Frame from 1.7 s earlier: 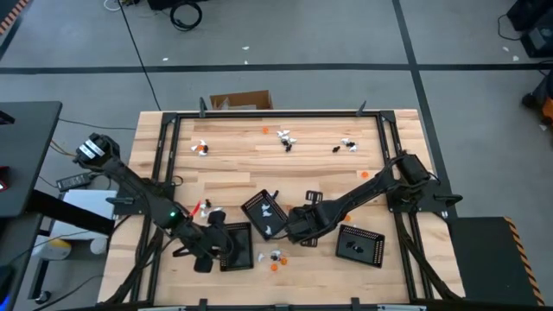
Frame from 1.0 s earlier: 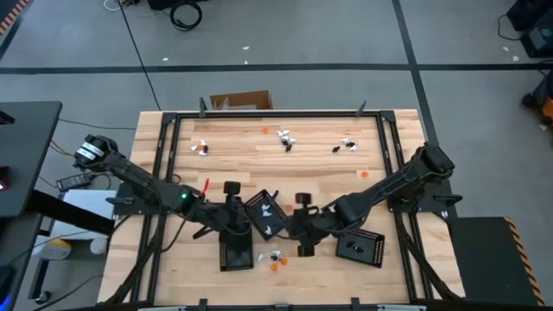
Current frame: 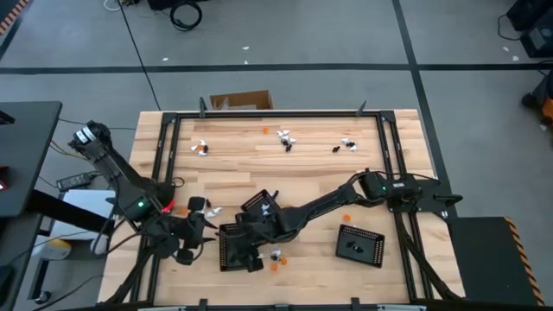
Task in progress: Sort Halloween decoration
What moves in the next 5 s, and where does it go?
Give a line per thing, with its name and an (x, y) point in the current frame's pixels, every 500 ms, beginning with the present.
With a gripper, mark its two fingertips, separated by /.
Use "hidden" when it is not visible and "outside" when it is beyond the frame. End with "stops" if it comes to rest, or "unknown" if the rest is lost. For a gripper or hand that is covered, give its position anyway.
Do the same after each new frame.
orange pumpkin: hidden hidden hidden (239, 244) (239, 244) (239, 244) (239, 244) (240, 244) (241, 239) (243, 235) (244, 232)
orange pumpkin: (283, 261) hidden hidden hidden hidden hidden hidden (240, 255) (237, 256) (233, 256) (231, 257)
white ghost: (276, 253) (271, 251) (265, 248) (260, 246) (258, 244) (258, 244) (258, 244) hidden hidden hidden (258, 244)
robot's right gripper: (234, 255)/(232, 245) (264, 273)/(261, 258) (281, 267)/(282, 252) (282, 268)/(284, 253) (285, 266)/(286, 255) (282, 265)/(283, 257) (280, 259)/(281, 253) (235, 256)/(236, 249) (243, 255)/(244, 241) (266, 259)/(268, 244) (278, 263)/(280, 249)

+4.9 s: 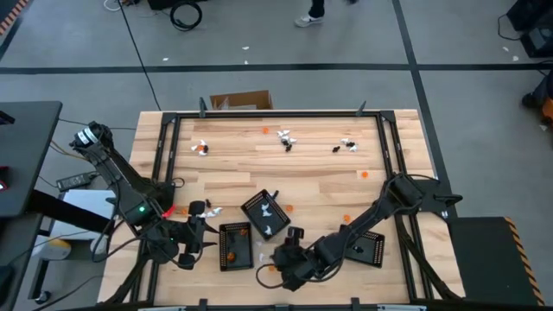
robot's right gripper: (278, 263)/(279, 248) (273, 261)/(275, 247) (271, 262)/(272, 250) (273, 260)/(274, 251) (274, 255)/(274, 253) (293, 237)/(293, 234) (317, 233)/(317, 230) (341, 241)/(342, 238) (358, 247)/(359, 245) (361, 248)/(362, 245) (362, 248)/(366, 240)

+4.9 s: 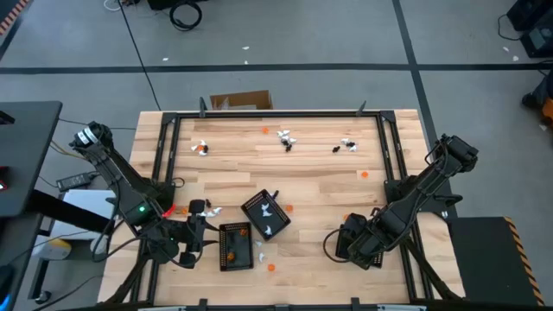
robot's left gripper: (220, 230)/(218, 241) (221, 228)/(220, 238) (223, 223)/(222, 233) (230, 206)/(230, 216) (234, 195)/(234, 205) (234, 188)/(234, 197) stops
robot's right gripper: (362, 248)/(366, 240) (358, 221)/(364, 214) (348, 206)/(355, 199) (335, 170)/(343, 163) (332, 151)/(340, 146) (332, 156)/(339, 151) (332, 163)/(339, 156) (332, 160)/(337, 155) (333, 158)/(335, 156) (333, 157)/(333, 157) (344, 199)/(344, 199)

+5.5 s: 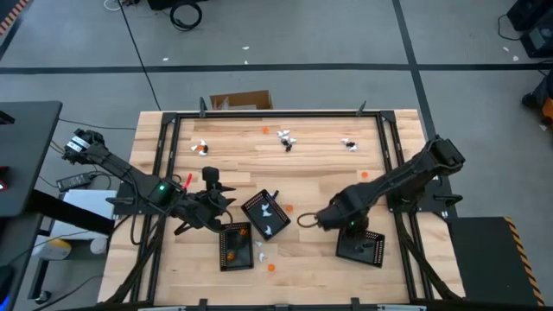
orange pumpkin: (271, 268) (271, 268) (271, 268) hidden hidden hidden hidden hidden hidden (231, 242) (231, 242)
robot's left gripper: (236, 188)/(236, 198) (236, 196)/(236, 206) (233, 223)/(230, 232) (225, 234)/(222, 244) stops
robot's right gripper: (359, 239)/(360, 236) (324, 248)/(326, 240) (272, 261)/(272, 252) (271, 279)/(268, 267) (271, 274)/(269, 261) (271, 269)/(270, 263) (271, 262)/(270, 255) (240, 256)/(239, 249) (231, 253)/(230, 240) (255, 264)/(254, 250) (262, 267)/(261, 254)

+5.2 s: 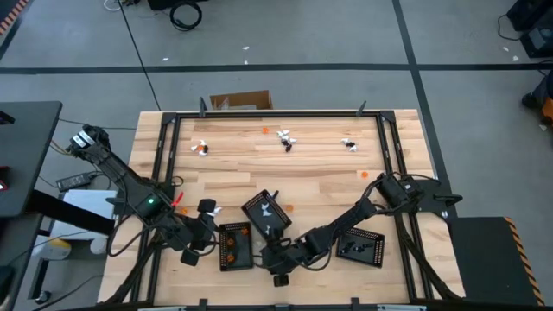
robot's right gripper: (261, 265)/(260, 252) (260, 264)/(259, 251) (262, 270)/(262, 257) (264, 263)/(265, 250) (260, 262)/(260, 249) (259, 267)/(259, 254) (269, 235)/(271, 222) (300, 201)/(302, 189) (283, 199)/(283, 188) (277, 196)/(277, 185) (274, 200)/(273, 189)

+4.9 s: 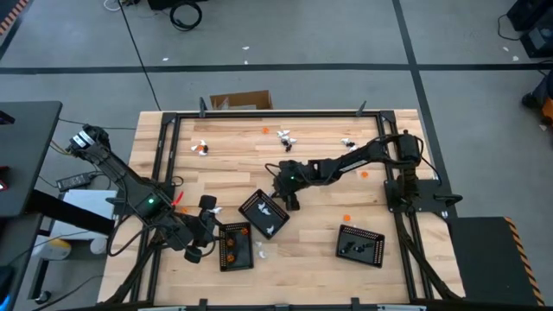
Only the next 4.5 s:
black spider: (276, 194) (276, 194) hidden hidden hidden hidden (346, 239) stops
robot's right gripper: (274, 198)/(272, 187) (274, 197)/(273, 192) (287, 188)/(286, 186) (315, 218)/(314, 216) (353, 248)/(354, 244) (362, 246)/(366, 239) (358, 211)/(363, 204) (310, 207)/(311, 198) (290, 212)/(290, 201) (286, 211)/(287, 199)

